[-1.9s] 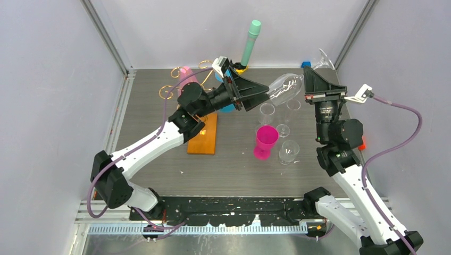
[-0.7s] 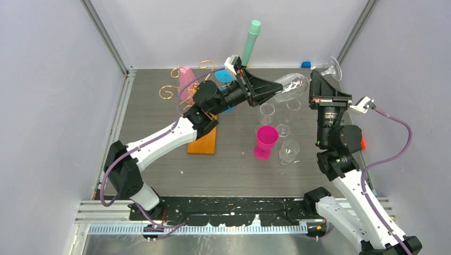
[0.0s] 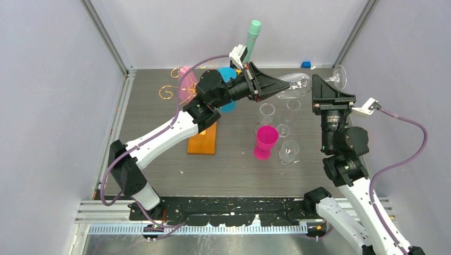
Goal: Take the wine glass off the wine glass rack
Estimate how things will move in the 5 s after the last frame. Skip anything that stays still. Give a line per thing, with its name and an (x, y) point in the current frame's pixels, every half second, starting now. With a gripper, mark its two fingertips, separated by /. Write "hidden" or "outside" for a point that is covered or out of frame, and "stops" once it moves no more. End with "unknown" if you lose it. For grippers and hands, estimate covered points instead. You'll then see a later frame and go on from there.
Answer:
clear wine glass: (306, 83) (296, 96) (298, 111) (300, 124) (298, 126) (285, 111) (253, 122) (241, 149) (242, 155) stops
robot's left gripper: (288, 85)/(289, 84) (286, 95)/(287, 95) (285, 109)/(286, 110) (297, 128)/(297, 129) (293, 129)/(294, 130) (281, 114)/(281, 115) (238, 131)/(238, 131) (239, 154)/(239, 155) (241, 160)/(241, 161) (242, 159)/(242, 160) (241, 149)/(242, 162)
robot's right gripper: (314, 75)/(314, 79) (324, 95)/(328, 104) (341, 114)/(348, 124) (348, 125)/(357, 135) (335, 134)/(347, 143) (333, 134)/(345, 143) (327, 132)/(339, 141) stops

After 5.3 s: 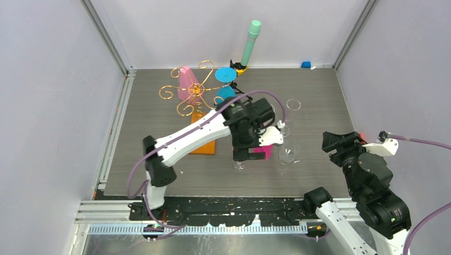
blue wine glass: (226, 90) (226, 90) (226, 90) (226, 90) (226, 89) (225, 87) (222, 88) (218, 84) (233, 78) (252, 75) (258, 101)
robot's left gripper: (240, 138)/(241, 160) (234, 108)/(242, 136) (177, 67)/(203, 73) (164, 77)/(186, 75) (159, 78)/(182, 77) (159, 78)/(182, 77) (159, 79)/(182, 78) (158, 79)/(181, 79) (169, 81)/(189, 82) (208, 78)/(216, 78) (248, 92)/(249, 89)
robot's right gripper: (325, 132)/(336, 141) (309, 121)/(320, 130) (267, 86)/(275, 94) (240, 68)/(245, 78) (233, 72)/(234, 74) (236, 71)/(236, 71) (233, 76)/(233, 76) (225, 72)/(225, 72) (235, 65)/(235, 65) (260, 68)/(260, 68) (267, 94)/(267, 94)

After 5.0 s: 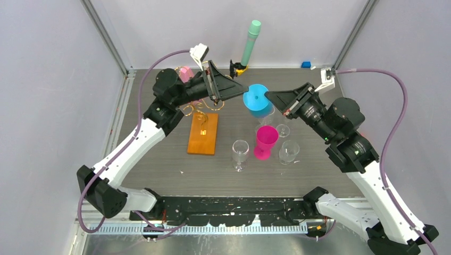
blue wine glass: (258, 101) (255, 107) (256, 108) (252, 94) (254, 89) (261, 92) (277, 89) (306, 82) (323, 94) (314, 118) (310, 126)
robot's left gripper: (246, 90)/(248, 87) (252, 102)/(252, 100) (252, 102)/(252, 102) (235, 84)/(235, 84) (230, 80)/(230, 80) (225, 76)/(224, 76) (237, 82)/(212, 79) (223, 84)/(232, 93) (190, 95)/(211, 105) (180, 97)/(201, 108) (179, 99)/(201, 109)
robot's right gripper: (267, 93)/(267, 93) (263, 100)/(263, 100) (264, 98)/(271, 101) (282, 101)/(290, 104) (274, 106)/(273, 100) (271, 105)/(271, 104) (279, 100)/(279, 100) (312, 84)/(312, 84) (321, 100)/(321, 100) (308, 117)/(308, 117) (304, 124)/(305, 124)

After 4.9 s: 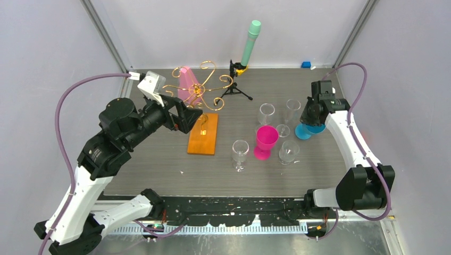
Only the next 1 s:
robot's left gripper: (179, 99)/(201, 109) (179, 100)/(201, 110) (152, 109)/(177, 116)
robot's right gripper: (304, 123)/(305, 123) (302, 124)/(307, 126) (302, 108)/(316, 114)

